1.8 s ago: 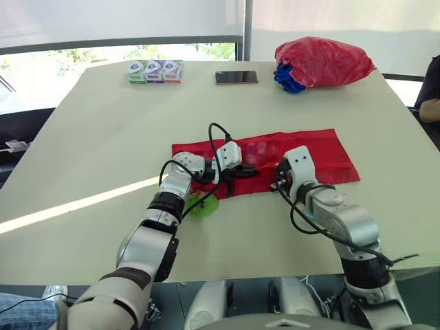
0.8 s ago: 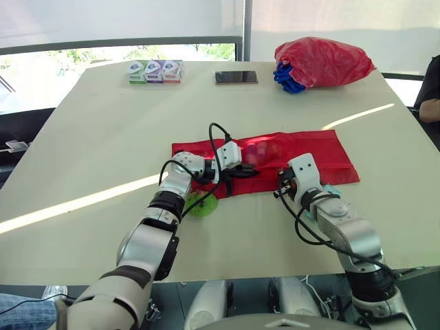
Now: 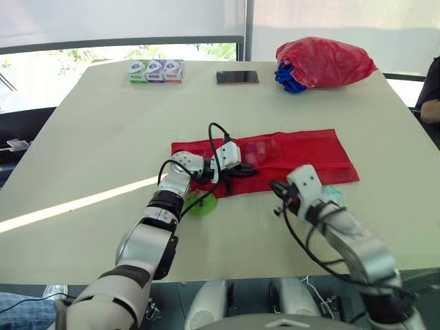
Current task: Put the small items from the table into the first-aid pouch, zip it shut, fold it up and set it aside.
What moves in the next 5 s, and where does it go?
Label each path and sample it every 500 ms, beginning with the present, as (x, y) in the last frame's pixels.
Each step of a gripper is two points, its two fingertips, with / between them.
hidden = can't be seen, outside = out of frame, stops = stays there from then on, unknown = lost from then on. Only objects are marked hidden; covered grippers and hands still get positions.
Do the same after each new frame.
red first-aid pouch: (263, 162) (251, 163) (250, 163) (250, 162) (250, 161) (251, 161) (249, 158) (233, 156) (231, 156) (232, 157) (238, 161)
light blue packet: (328, 202) (324, 204) (324, 204) (327, 205) (329, 206) (329, 206) (329, 206) (329, 206) (328, 202) (325, 195) (322, 184)
multicolored pill box: (263, 152) (250, 153) (249, 153) (250, 151) (252, 149) (254, 149) (252, 147) (236, 146) (233, 146) (235, 147) (241, 150)
green ring zipper charm: (201, 203) (184, 194) (182, 194) (184, 190) (185, 187) (186, 187) (185, 188) (170, 186) (167, 186) (168, 186) (171, 189)
left gripper: (256, 169)/(258, 172) (238, 167)/(240, 170) (235, 165)/(237, 174) (263, 155)/(265, 175) (290, 146)/(292, 175) (303, 157)/(306, 184) (300, 162)/(302, 165) (284, 159)/(286, 161) (284, 159)/(285, 161) (287, 161)/(289, 163) (294, 166)/(296, 168)
right gripper: (269, 184)/(274, 181) (364, 221)/(384, 201) (400, 239)/(425, 208) (385, 231)/(411, 200) (370, 223)/(397, 192) (371, 217)/(403, 191) (364, 218)/(396, 192) (329, 212)/(360, 200) (323, 210)/(343, 204) (322, 206)/(332, 204) (318, 196)/(328, 192)

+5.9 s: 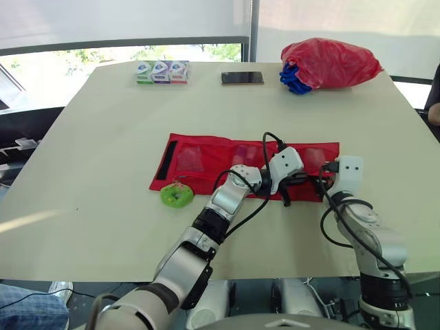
red first-aid pouch: (249, 169) (252, 167) (253, 168) (254, 168) (254, 168) (252, 168) (251, 168) (269, 171) (300, 176) (312, 178) (312, 178)
light blue packet: (316, 165) (316, 176) (320, 177) (320, 174) (322, 166) (321, 162) (319, 162) (337, 165) (366, 170) (377, 172) (377, 172)
multicolored pill box: (251, 157) (255, 155) (257, 155) (258, 155) (258, 155) (255, 156) (254, 157) (271, 160) (299, 165) (311, 167) (311, 167)
green ring zipper charm: (177, 195) (183, 197) (184, 197) (184, 197) (184, 197) (181, 198) (180, 199) (196, 202) (221, 206) (232, 208) (232, 208)
left gripper: (307, 175)/(308, 178) (314, 170)/(315, 172) (315, 171)/(316, 174) (313, 173)/(315, 175) (313, 173)/(314, 175) (302, 162)/(306, 178) (257, 157)/(257, 188) (225, 159)/(223, 195) (214, 161)/(215, 198) (198, 161)/(207, 184) (195, 170)/(210, 181)
right gripper: (311, 179)/(320, 172) (304, 195)/(318, 188) (315, 193)/(323, 188) (317, 181)/(322, 179) (318, 177)/(323, 175) (327, 184)/(338, 180) (331, 190)/(351, 185) (349, 195)/(366, 191) (381, 203)/(389, 200) (368, 208)/(384, 194) (344, 205)/(368, 181)

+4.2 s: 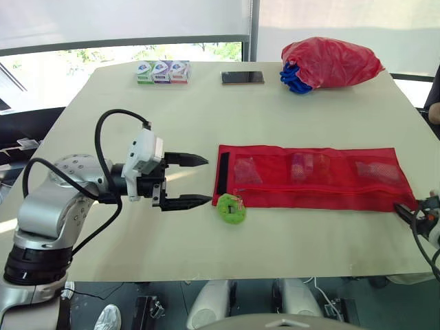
green ring zipper charm: (232, 208) (232, 208) (232, 208) (233, 208) (235, 208) (235, 208) (235, 208) (235, 208) (235, 208) (236, 202) (241, 191)
left gripper: (209, 162)/(212, 199) (190, 161)/(204, 174) (199, 175)/(213, 185) (212, 172)/(221, 179) (224, 168)/(229, 172) (230, 169)/(232, 172) (225, 172)/(227, 175) stops
right gripper: (394, 206)/(398, 204) (351, 210)/(375, 188) (339, 202)/(363, 177) (328, 205)/(351, 176) (317, 207)/(338, 175) (311, 208)/(332, 175) (307, 209)/(327, 175) (280, 206)/(297, 170) (227, 229)/(238, 196) (230, 217)/(237, 200) (237, 201)/(241, 194)

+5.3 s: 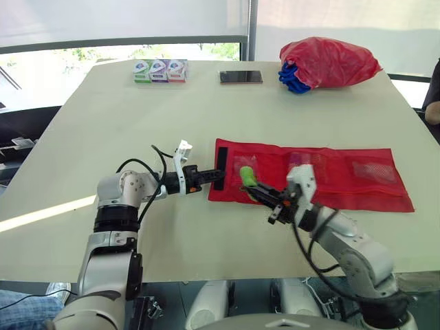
red first-aid pouch: (308, 177) (303, 175) (297, 174) (282, 172) (268, 171) (256, 170) (253, 170) (251, 169) (248, 169) (235, 166) (269, 169)
light blue packet: (374, 171) (370, 170) (364, 169) (349, 166) (334, 163) (322, 160) (319, 159) (317, 159) (314, 158) (303, 156) (330, 156)
multicolored pill box: (307, 166) (303, 166) (298, 165) (283, 163) (269, 161) (257, 160) (255, 159) (252, 159) (250, 158) (239, 156) (265, 160)
green ring zipper charm: (249, 180) (329, 186) (392, 189) (382, 184) (372, 179) (364, 175) (362, 175) (360, 174) (358, 174) (343, 173) (367, 183)
left gripper: (223, 173)/(225, 175) (219, 172)/(221, 175) (213, 172)/(214, 174) (198, 173)/(200, 176) (183, 174)/(186, 178) (175, 172)/(178, 180) (195, 159)/(192, 181) (215, 147)/(207, 182) (229, 140)/(216, 185) (235, 138)/(225, 183) (238, 136)/(229, 180)
right gripper: (244, 188)/(250, 183) (325, 190)/(331, 186) (388, 192)/(394, 188) (377, 194)/(390, 191) (366, 196)/(386, 194) (355, 197)/(381, 196) (345, 194)/(370, 194) (335, 191)/(359, 192) (325, 182)/(336, 181) (321, 179)/(325, 177) (360, 178)/(363, 175)

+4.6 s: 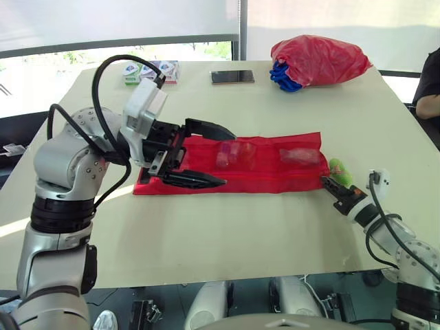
red first-aid pouch: (232, 165) (278, 170) (246, 168) (239, 169) (240, 170) (241, 169) (241, 169) (241, 170) (241, 170) (242, 170) (249, 167)
light blue packet: (300, 156) (338, 155) hidden hidden hidden hidden hidden hidden hidden hidden hidden
multicolored pill box: (236, 155) (272, 162) hidden hidden hidden hidden hidden hidden hidden hidden hidden
green ring zipper charm: (340, 173) (374, 186) (288, 158) (253, 154) (237, 157) (241, 159) (241, 159) (241, 160) (240, 161) (241, 163) (246, 166)
left gripper: (236, 138)/(227, 182) (239, 136)/(229, 179) (224, 122)/(220, 162) (218, 123)/(217, 161) (207, 132)/(212, 163) (181, 158)/(194, 166) (186, 164)/(190, 168) (185, 166)/(188, 170) (185, 169)/(187, 172) (190, 169)/(191, 172) (215, 160)/(217, 163)
right gripper: (320, 179)/(324, 177) (370, 178)/(373, 175) (272, 172)/(275, 168) (244, 182)/(252, 167) (245, 191)/(257, 165) (279, 182)/(289, 151) (279, 174)/(289, 141) (276, 170)/(285, 143) (273, 165)/(282, 145) (270, 162)/(277, 148) (265, 166)/(271, 156)

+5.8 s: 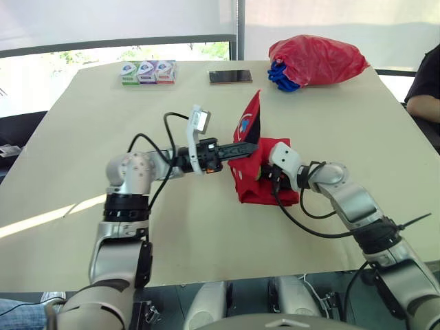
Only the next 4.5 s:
red first-aid pouch: (261, 162) (267, 163) (270, 167) (272, 165) (273, 166) stops
green ring zipper charm: (255, 171) (264, 173) hidden hidden hidden hidden hidden hidden hidden hidden
left gripper: (256, 145)/(257, 148) (265, 149)/(266, 152) (281, 167)/(283, 170) (288, 169)/(290, 172) (292, 173)/(294, 176) (296, 176)/(299, 180) (298, 181)/(300, 185) (298, 174)/(300, 178) (297, 159)/(300, 163) (297, 144)/(299, 148)
right gripper: (258, 172)/(261, 168) (296, 166)/(298, 163) (319, 190)/(338, 167) (331, 192)/(351, 168) (331, 192)/(351, 169) (330, 192)/(351, 170) (330, 194)/(351, 171) (331, 193)/(351, 169) (332, 189)/(352, 167) (332, 186)/(353, 164)

